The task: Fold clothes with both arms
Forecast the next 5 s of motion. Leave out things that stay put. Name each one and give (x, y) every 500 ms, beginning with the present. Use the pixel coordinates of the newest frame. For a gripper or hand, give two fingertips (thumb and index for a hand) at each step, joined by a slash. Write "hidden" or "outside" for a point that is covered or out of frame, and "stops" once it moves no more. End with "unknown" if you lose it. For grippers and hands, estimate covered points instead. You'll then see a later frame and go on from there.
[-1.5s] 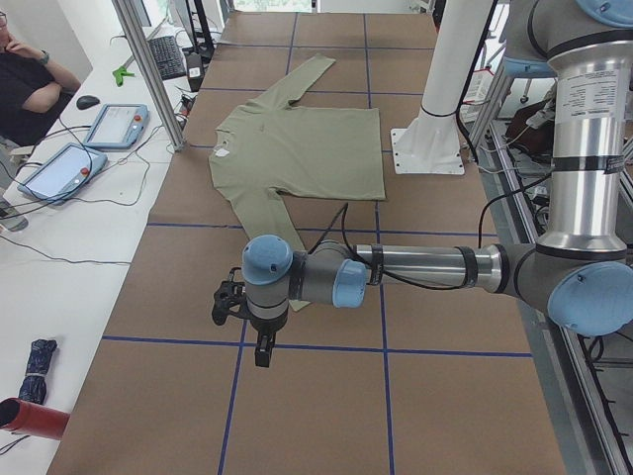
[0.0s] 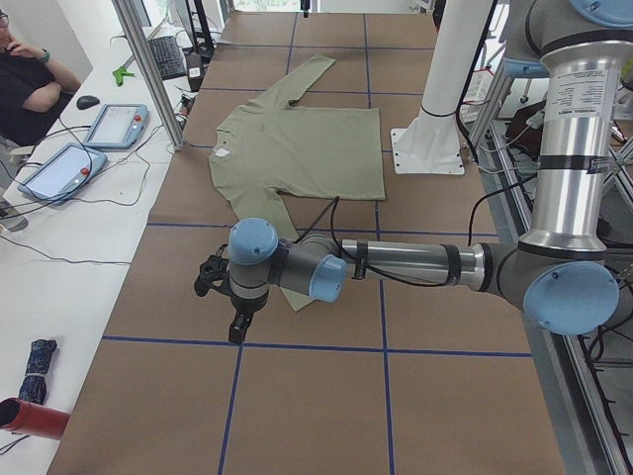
robot's left gripper: (240, 338)/(255, 305) (242, 332)/(256, 299) (245, 321)/(258, 288) (245, 318)/(258, 285) stops
robot's right gripper: (306, 20)/(303, 13) (311, 37)/(307, 30) (318, 47)/(314, 39) (324, 55)/(321, 47) (324, 61)/(321, 53) (325, 62)/(322, 53) (325, 62)/(323, 55) (326, 63)/(324, 56) stops

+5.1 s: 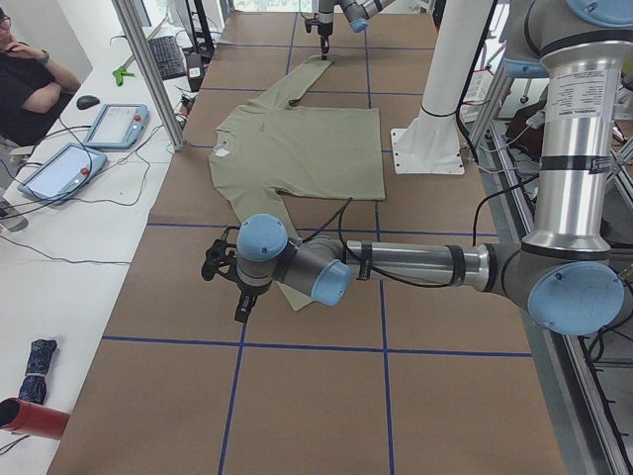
human hand on the right: (10, 37)/(5, 46) (10, 37)/(5, 46) (10, 37)/(5, 46) (10, 54)/(7, 65) (10, 75)/(11, 88) (9, 61)/(7, 74) (9, 42)/(3, 54) (9, 40)/(3, 51) stops
robot's left gripper: (244, 314)/(257, 281) (245, 313)/(257, 280) (244, 310)/(257, 278) (243, 308)/(256, 275) (243, 307)/(256, 274) (244, 308)/(257, 275) (244, 308)/(257, 275) (243, 307)/(256, 275) (243, 309)/(256, 276) (246, 304)/(255, 272) (271, 304)/(273, 274)
robot's right gripper: (325, 61)/(325, 61) (319, 60)/(318, 60) (293, 63)/(293, 63) (272, 78)/(272, 78) (270, 117)/(270, 117) (285, 149)/(285, 149) (287, 163)/(287, 163) (286, 170)/(286, 169) (289, 174)/(286, 168) (290, 164)/(291, 155) (292, 126)/(294, 114)

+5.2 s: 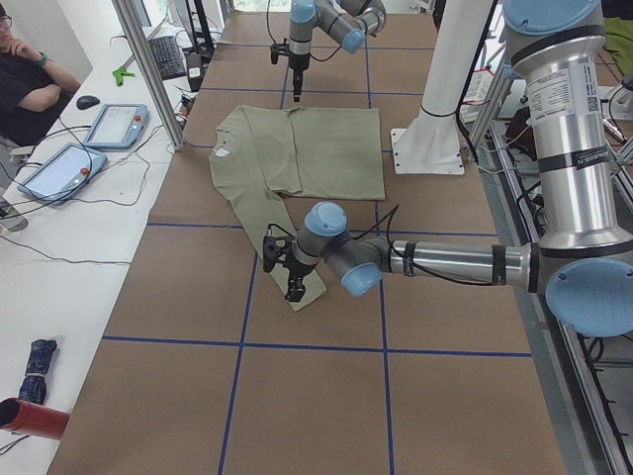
robot's left gripper: (286, 298)/(285, 269) (309, 286)/(301, 259) (315, 296)/(306, 271) (314, 306)/(305, 281) (313, 307)/(305, 283) (314, 308)/(305, 283) (313, 310)/(305, 285) (314, 312)/(306, 287) (314, 311)/(306, 289) (311, 307)/(307, 293) (310, 301)/(307, 293)
robot's right gripper: (296, 104)/(297, 91) (305, 69)/(303, 57) (307, 64)/(305, 53) stops

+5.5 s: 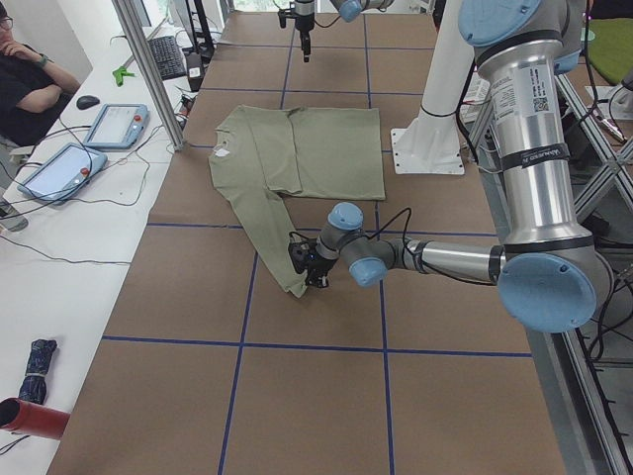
olive green long-sleeve shirt: (291, 165) (291, 162) (292, 159) (294, 155) (295, 153) stops
human hand on the right: (8, 40)/(1, 47) (12, 37)/(7, 34) (18, 35)/(13, 27) (26, 33)/(19, 23) (29, 31)/(21, 19) (27, 27)/(20, 15) stops
robot's left gripper: (308, 284)/(308, 283) (300, 238)/(300, 237) (273, 189)/(273, 188) (261, 135)/(261, 135) (279, 97)/(278, 97) (294, 95)/(294, 94) (299, 95)/(299, 94) (300, 95)/(300, 94) (302, 104)/(298, 88) (302, 127)/(300, 107) (313, 155)/(314, 135)
robot's right gripper: (307, 63)/(305, 52) (310, 59)/(308, 48) (318, 52)/(316, 41) (320, 51)/(319, 39) (320, 51)/(319, 39) (320, 51)/(319, 40) (320, 51)/(319, 40) (320, 49)/(320, 38) (319, 49)/(319, 38) (321, 56)/(321, 45) (341, 88)/(342, 77)

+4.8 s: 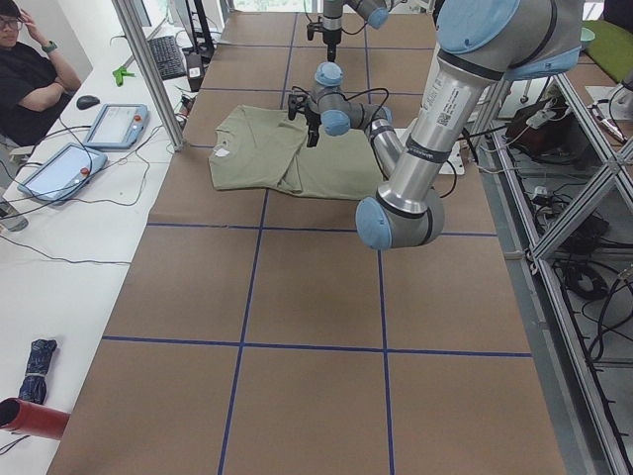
robot's left gripper: (309, 146)/(309, 126) (317, 157)/(318, 136) (318, 155)/(319, 133) (319, 156)/(320, 134) (319, 155)/(320, 134) (319, 155)/(320, 134) (319, 155)/(320, 134) (320, 156)/(321, 135) (331, 170)/(330, 150) (372, 196)/(367, 178) (395, 203)/(388, 185)
robot's right gripper: (331, 75)/(332, 64) (355, 99)/(356, 89) (368, 109)/(368, 99) (372, 119)/(371, 108) (371, 118)/(370, 107) (371, 117)/(371, 107) (371, 116)/(371, 109) (371, 113)/(371, 112) stops

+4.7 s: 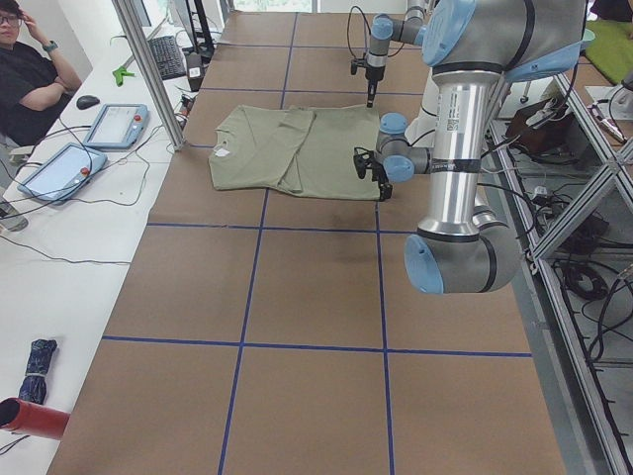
olive green long-sleeve shirt: (298, 151) (298, 151) (298, 151) (298, 151) (298, 151) (298, 151) (298, 151) (298, 148) (311, 143) (325, 140) (319, 142)
robot's left gripper: (382, 201)/(376, 182) (395, 203)/(388, 185) (384, 204)/(378, 186) (382, 204)/(376, 187) (381, 202)/(376, 187) (380, 200)/(377, 191) (379, 198)/(378, 194) (380, 186)/(379, 185) (390, 171)/(390, 170) (414, 160)/(413, 159) (419, 153)/(418, 152)
robot's right gripper: (369, 108)/(369, 108) (369, 108)/(369, 108) (369, 107)/(369, 107) (369, 107)/(369, 107) (369, 107)/(369, 107) (369, 107)/(369, 107) (369, 107)/(369, 107) (368, 105)/(368, 105) (380, 93)/(380, 93) (400, 78)/(400, 78) (395, 76)/(395, 76)

